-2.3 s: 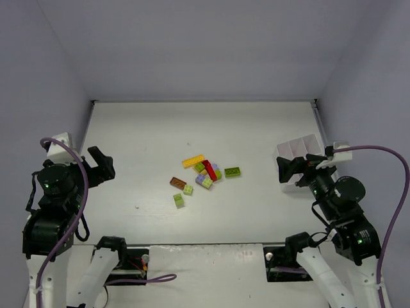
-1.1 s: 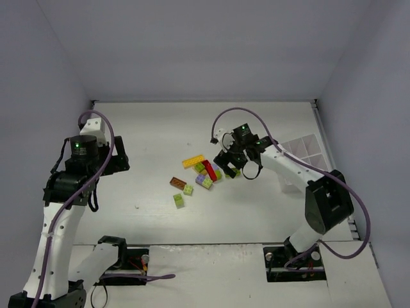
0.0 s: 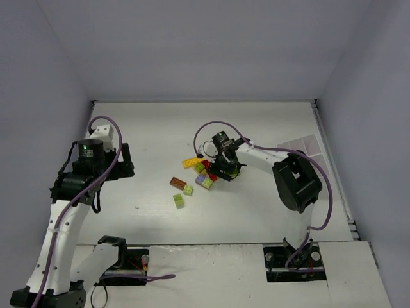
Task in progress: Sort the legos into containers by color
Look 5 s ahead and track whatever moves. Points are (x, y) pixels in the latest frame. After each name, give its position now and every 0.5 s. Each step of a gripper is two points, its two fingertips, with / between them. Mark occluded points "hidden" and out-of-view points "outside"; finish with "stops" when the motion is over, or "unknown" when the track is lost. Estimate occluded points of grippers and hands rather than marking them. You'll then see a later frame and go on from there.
green rectangular brick: (233, 172) (239, 164) (247, 152) hidden hidden hidden hidden (295, 155) stops
robot's right gripper: (224, 178)/(229, 165) (227, 172)/(229, 168) (253, 133)/(258, 131) (283, 132)/(288, 131) (293, 134)/(298, 134) (292, 136)/(301, 136) (285, 131)/(296, 131) (210, 157)/(219, 149) (172, 199)/(177, 188) (171, 205)/(175, 195) (174, 207)/(177, 198)

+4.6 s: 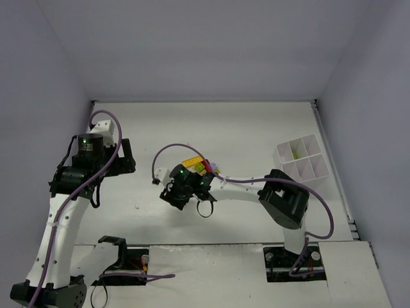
robot's right gripper: (171, 205)/(175, 196) (174, 207)/(178, 198) (176, 204)/(178, 198) (182, 175)/(184, 172) (233, 140)/(237, 139) (279, 144)/(283, 144) (280, 147)/(283, 148) (279, 150)/(284, 152) (279, 150)/(285, 152) (223, 159)/(233, 153) (186, 189)/(194, 177)

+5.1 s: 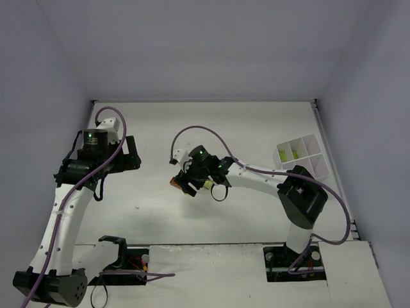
robot's right gripper: (184, 192)/(190, 180) (186, 196)/(190, 188) (194, 175)/(197, 170) (265, 148)/(270, 147) (281, 151)/(286, 151) (280, 153)/(286, 154) (278, 153)/(286, 154) (219, 151)/(230, 144) (175, 179)/(182, 168) (170, 188)/(176, 179) (173, 184)/(175, 180)

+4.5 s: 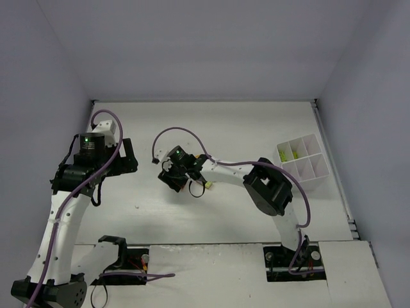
brown flat brick: (178, 184) (179, 183) hidden hidden hidden (290, 169) (289, 177) (289, 178) hidden hidden hidden
robot's left gripper: (115, 166)/(136, 163) (115, 166)/(136, 163) (116, 166)/(137, 163) (120, 164)/(141, 161) (122, 163)/(142, 160) (122, 163)/(143, 160) (122, 163)/(143, 160) (123, 163)/(143, 160) (123, 163)/(143, 160) (122, 165)/(143, 162) (120, 170)/(141, 166)
robot's right gripper: (170, 188)/(176, 179) (173, 184)/(175, 180) (187, 171)/(190, 168) (245, 158)/(249, 156) (285, 157)/(290, 158) (286, 163)/(291, 163) (284, 166)/(293, 166) (272, 159)/(282, 158) (218, 155)/(226, 151) (186, 164)/(197, 152) (185, 169)/(190, 155)

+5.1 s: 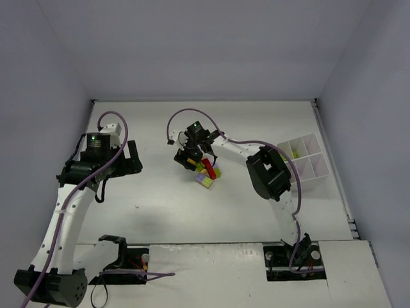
long yellow brick: (193, 161) (195, 161) (200, 153) (239, 149) hidden hidden hidden hidden (304, 170) hidden hidden
small red brick: (205, 162) (211, 170) (213, 173) (213, 173) (213, 173) (213, 173) (213, 173) (213, 173) (213, 173) hidden hidden
red, purple and green brick stack: (213, 171) (221, 180) (224, 184) stops
robot's left gripper: (120, 170)/(141, 167) (118, 171)/(139, 168) (116, 171)/(138, 167) (117, 170)/(138, 167) (122, 163)/(143, 160) (124, 161)/(144, 158) (124, 161)/(144, 158) (124, 161)/(144, 158) (124, 162)/(144, 159) (123, 164)/(144, 160) (122, 166)/(142, 163)
robot's right gripper: (185, 169)/(190, 155) (183, 165)/(184, 161) (180, 156)/(182, 152) (226, 129)/(230, 126) (284, 150)/(290, 150) (298, 153)/(304, 153) (294, 156)/(305, 155) (281, 147)/(293, 145) (225, 162)/(235, 155) (210, 175)/(219, 168) (210, 177)/(216, 172)

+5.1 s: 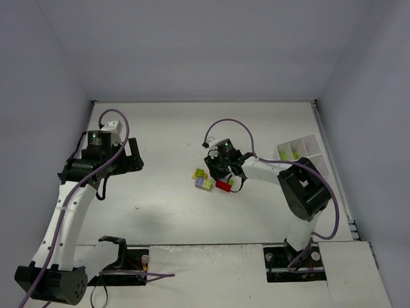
green and yellow brick stack: (200, 174) (200, 174) (200, 174) (200, 174) (200, 174) (200, 174) (200, 174) (200, 174) (200, 174) (197, 164) (190, 138)
robot's left gripper: (122, 166)/(142, 163) (122, 166)/(142, 163) (122, 166)/(143, 163) (122, 166)/(143, 163) (122, 166)/(143, 163) (123, 166)/(143, 163) (123, 168)/(144, 165) (123, 169)/(143, 166) (123, 169)/(143, 166) (130, 163)/(150, 161) (159, 132)/(170, 136)
robot's right gripper: (211, 176)/(215, 173) (238, 148)/(243, 146) (296, 143)/(301, 144) (307, 146)/(313, 147) (299, 142)/(310, 144) (229, 149)/(239, 143) (195, 172)/(202, 164) (192, 178)/(198, 171) (194, 177)/(198, 172) (193, 166)/(196, 163) (188, 134)/(190, 129)

